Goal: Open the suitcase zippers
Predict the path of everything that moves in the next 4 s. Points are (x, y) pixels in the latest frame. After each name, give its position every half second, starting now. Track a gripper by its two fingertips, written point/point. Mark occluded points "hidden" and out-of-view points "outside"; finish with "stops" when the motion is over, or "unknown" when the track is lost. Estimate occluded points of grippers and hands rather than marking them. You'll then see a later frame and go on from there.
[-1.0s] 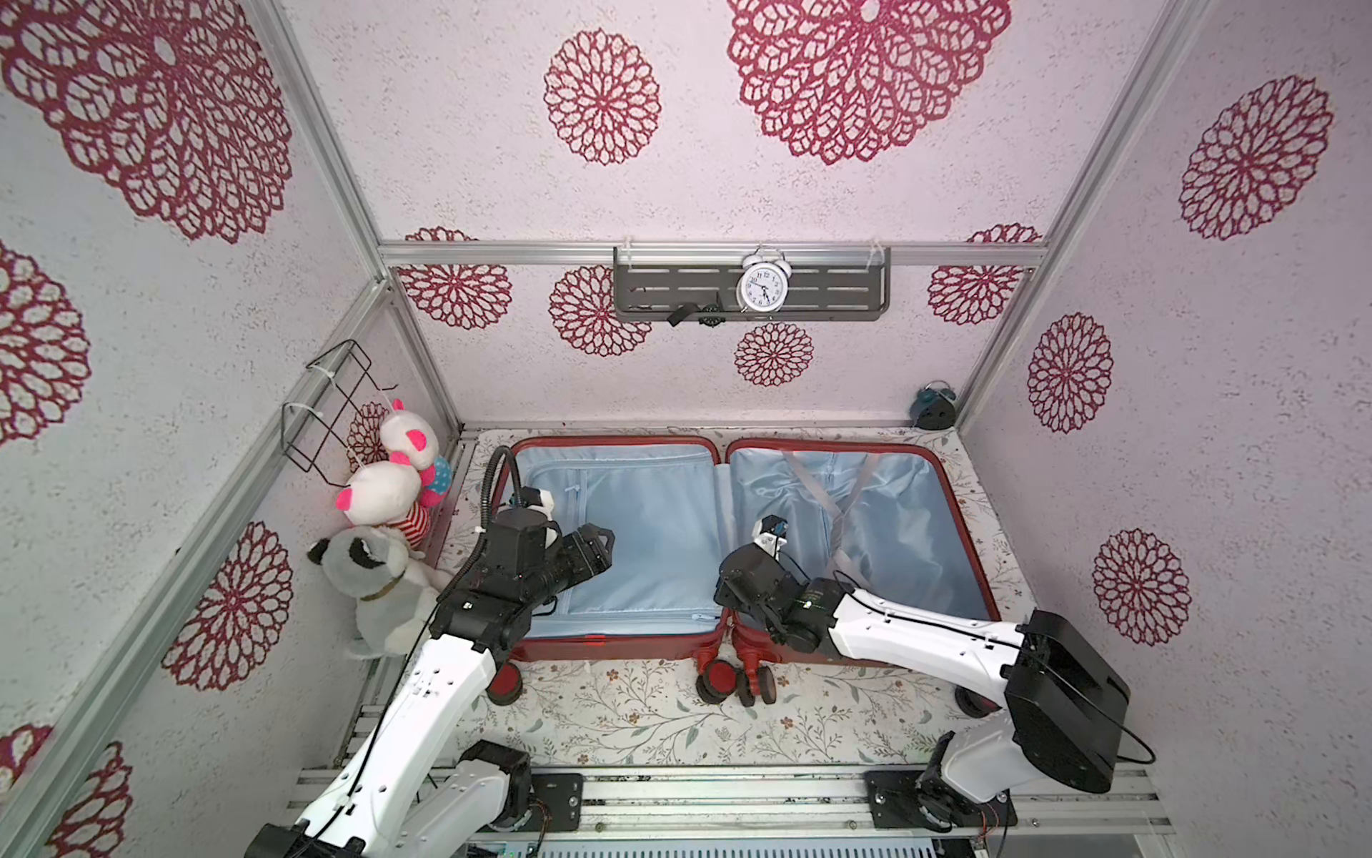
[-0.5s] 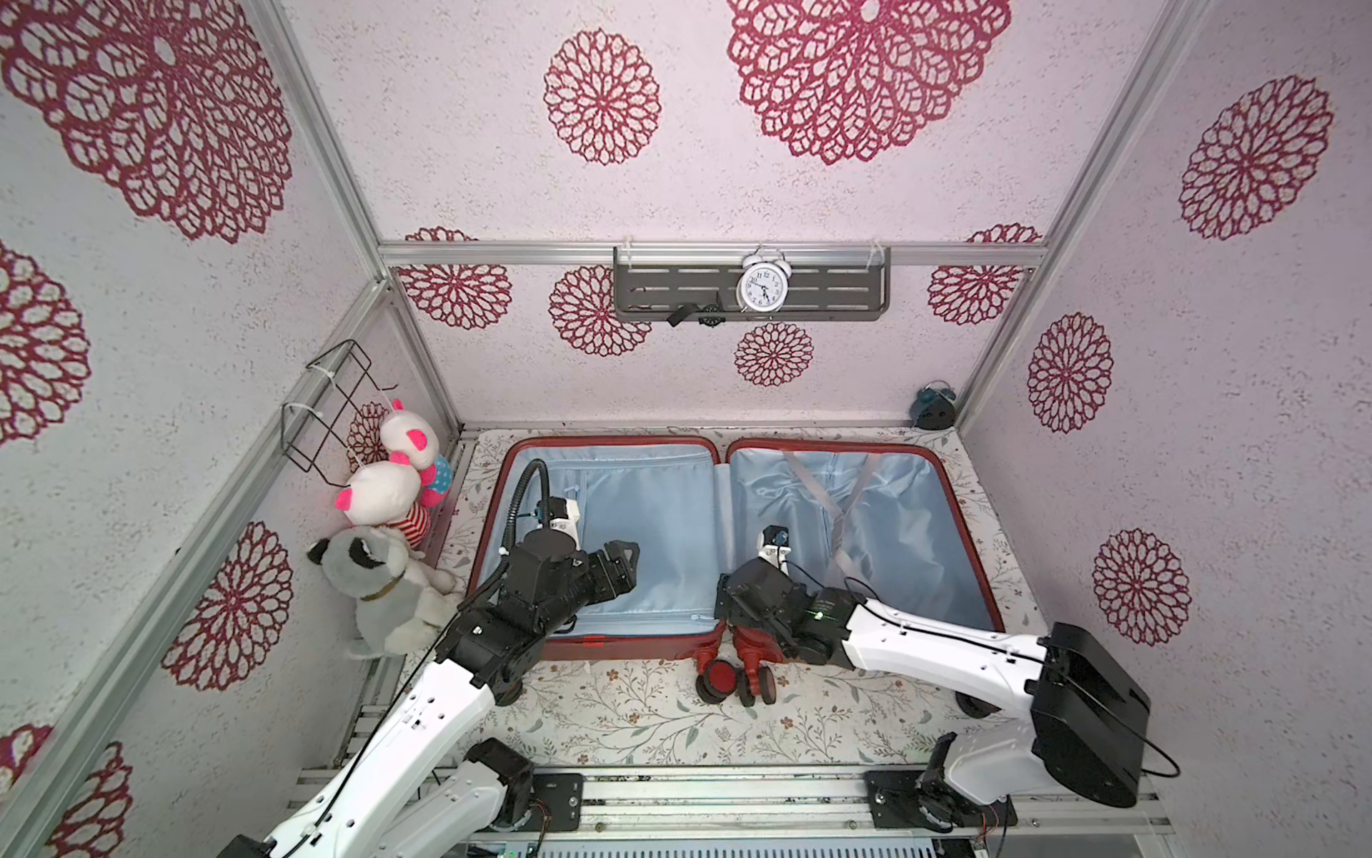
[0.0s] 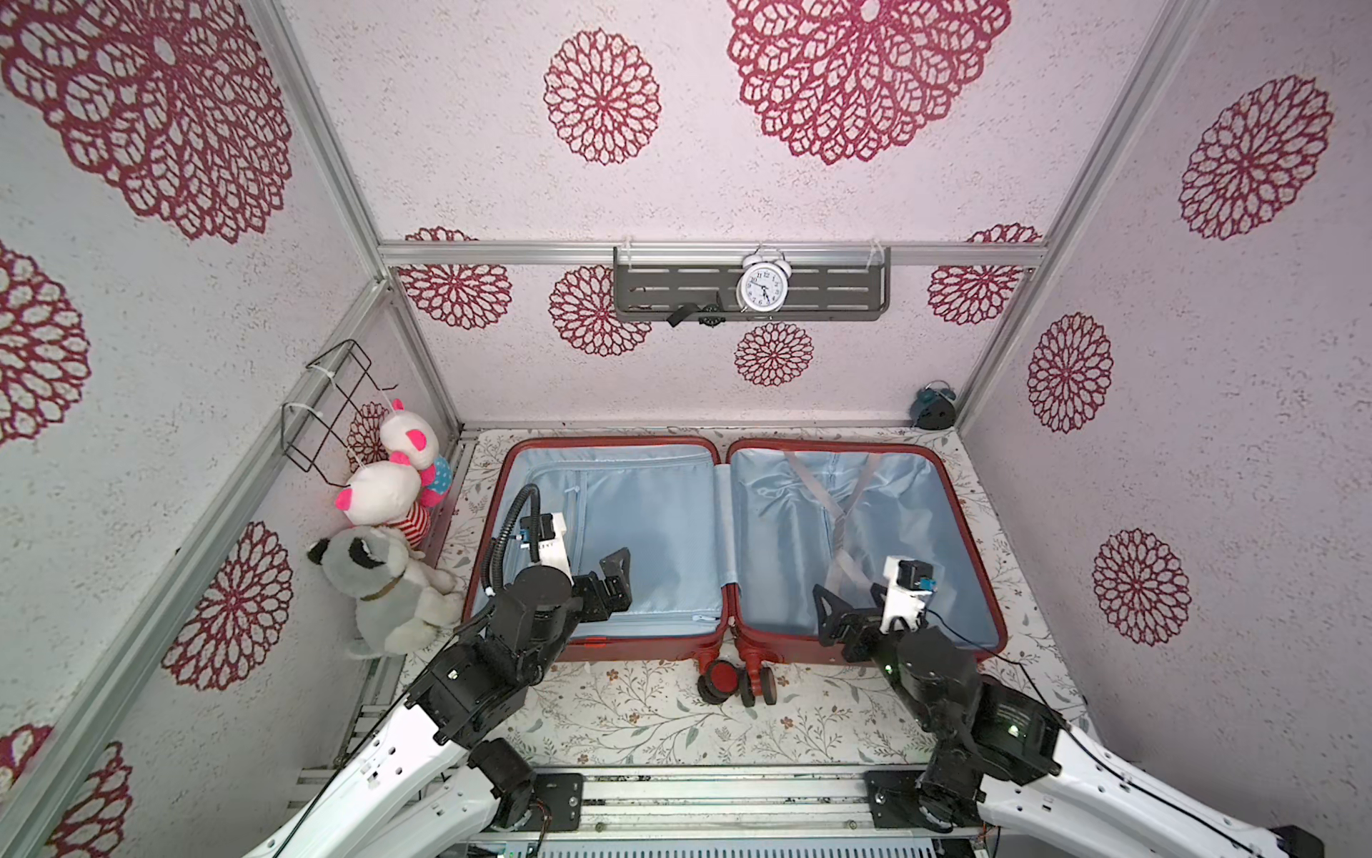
robot's left gripper: (569, 561)/(628, 553) (509, 548)/(571, 534) (478, 554)/(537, 542) (485, 537)/(539, 525) (473, 532)/(529, 519) stops
robot's right gripper: (816, 589)/(871, 587) (868, 563)/(930, 570) (922, 570)/(977, 593) (914, 545)/(969, 563) (894, 539)/(953, 548) (894, 538)/(954, 546) (890, 517)/(948, 524) stops

